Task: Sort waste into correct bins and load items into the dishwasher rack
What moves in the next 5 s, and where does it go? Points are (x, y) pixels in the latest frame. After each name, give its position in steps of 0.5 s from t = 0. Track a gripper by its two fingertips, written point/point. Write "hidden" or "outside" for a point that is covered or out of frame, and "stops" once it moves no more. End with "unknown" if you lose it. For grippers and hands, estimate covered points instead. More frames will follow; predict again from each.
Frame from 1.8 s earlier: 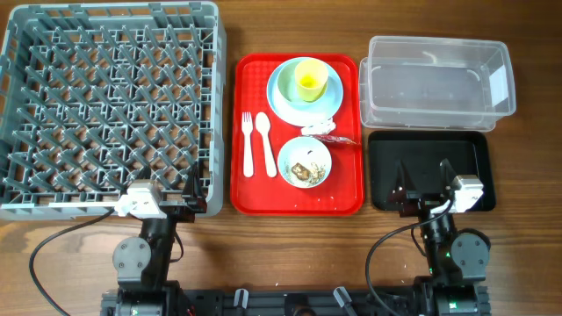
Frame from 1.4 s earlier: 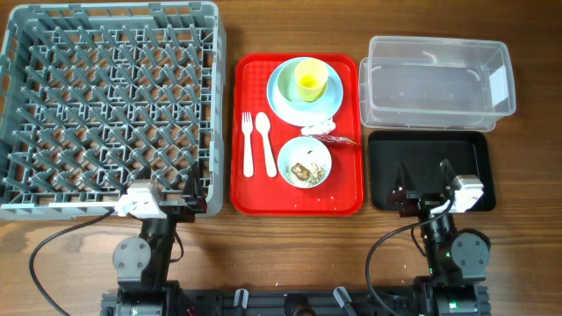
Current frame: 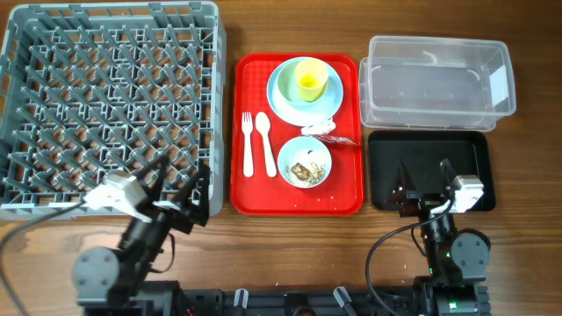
white plastic spoon: (266, 142) (266, 142) (266, 142) (266, 142) (266, 142) (266, 142) (266, 142) hidden hidden (253, 95) hidden
robot's left gripper: (165, 154)/(204, 164) (184, 105)/(222, 88) (250, 124)/(255, 123) (264, 131)/(273, 130) (262, 140)/(271, 139) (264, 139)/(276, 137) (265, 139)/(271, 138) (268, 134)/(268, 134) (200, 76)/(203, 76) (216, 82)/(222, 82) (255, 88)/(262, 91)

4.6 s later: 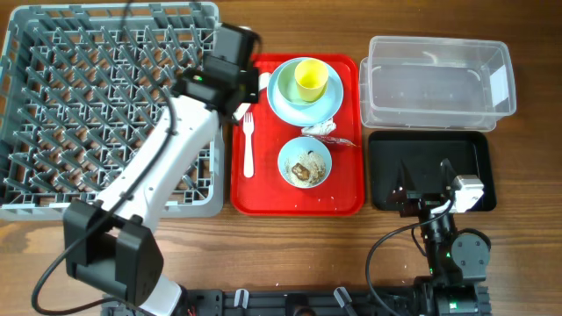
white plastic spoon: (253, 95) (262, 88) (262, 88) (262, 88) (259, 92) (256, 101) (257, 113) (259, 114) (259, 115) hidden (202, 128)
robot's left gripper: (236, 76)/(246, 77) (256, 88)/(266, 92) (248, 93)/(258, 97) (251, 92)/(252, 92) (248, 84)/(260, 88) (254, 95)/(254, 95) (257, 107)/(258, 107) (257, 111)/(260, 112) (258, 102)/(259, 102) (209, 82)/(209, 82) (199, 116)/(199, 116)

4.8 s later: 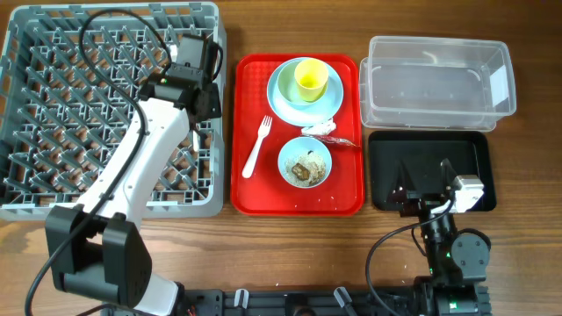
white plastic spoon: (198, 119) (208, 140) stops
white plastic fork: (257, 146) (257, 146) (257, 146) (257, 146) (257, 146) (256, 147) hidden (200, 132) (200, 144) (199, 153) (199, 153)
robot's left gripper: (194, 105)/(194, 105) (192, 120)/(207, 119) (220, 112)/(223, 112) (255, 134)/(267, 136) (255, 141)/(265, 142) (256, 134)/(258, 134) (187, 112)/(190, 112) (190, 116)/(192, 116) (194, 119)/(200, 120) (206, 105)/(229, 103) (225, 127)/(269, 123)

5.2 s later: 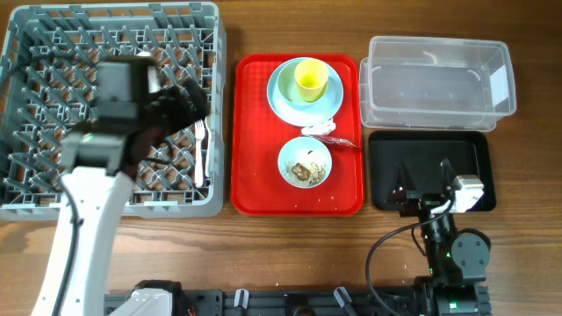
red wrapper: (335, 140) (335, 140) (335, 140) (335, 140) (335, 140) hidden (327, 119) (412, 90) (437, 92) (442, 104) (442, 104)
robot's left gripper: (161, 115)/(203, 94) (145, 117)/(185, 92) stops
robot's right gripper: (400, 161)/(442, 161) (391, 160)/(428, 164) (373, 135)/(392, 140) (341, 146)/(355, 157) (322, 142)/(333, 155) (331, 135)/(343, 151) (334, 134)/(334, 134) (427, 81)/(428, 81) (436, 58)/(453, 84) (367, 58)/(387, 63) (312, 123)/(339, 124)

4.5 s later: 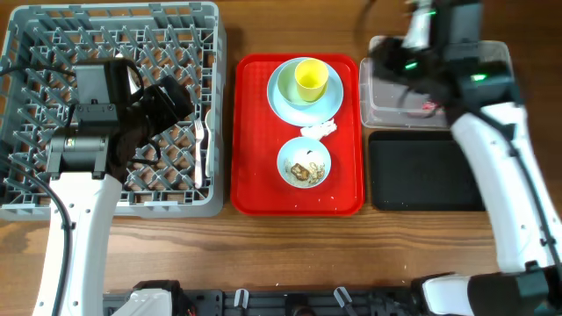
crumpled white napkin: (319, 130) (319, 130) hidden hidden hidden hidden hidden (414, 97) stops
small light blue bowl: (304, 162) (304, 162) (304, 162) (304, 164) (304, 165) (304, 165) (304, 165) (304, 165) (311, 165) (328, 166) (334, 168)
robot's right gripper: (367, 58)/(387, 63) (312, 123)/(339, 124) (306, 131)/(329, 135) (321, 127)/(324, 127) (412, 72)/(417, 73) (387, 78)/(427, 90) (342, 142)/(364, 142) (270, 190)/(285, 184) (272, 187)/(289, 182) (313, 184)/(327, 183) (309, 175)/(318, 174)

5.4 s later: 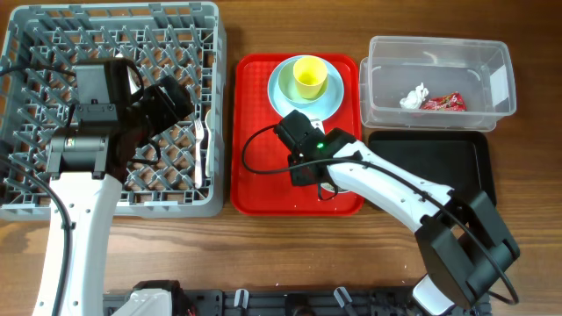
small light blue bowl: (334, 168) (334, 168) (338, 159) (360, 152) (409, 151) (417, 156) (431, 150) (435, 148) (433, 149) stops
brown food scrap: hidden hidden hidden hidden (424, 157) (426, 163) (442, 182) (445, 187) stops
robot's right gripper: (307, 171)/(313, 170) (310, 176)/(316, 175) (317, 178)/(317, 178) (361, 141)/(361, 141) (408, 136)/(408, 136) (415, 147)/(415, 147) (442, 143)/(442, 144) stops

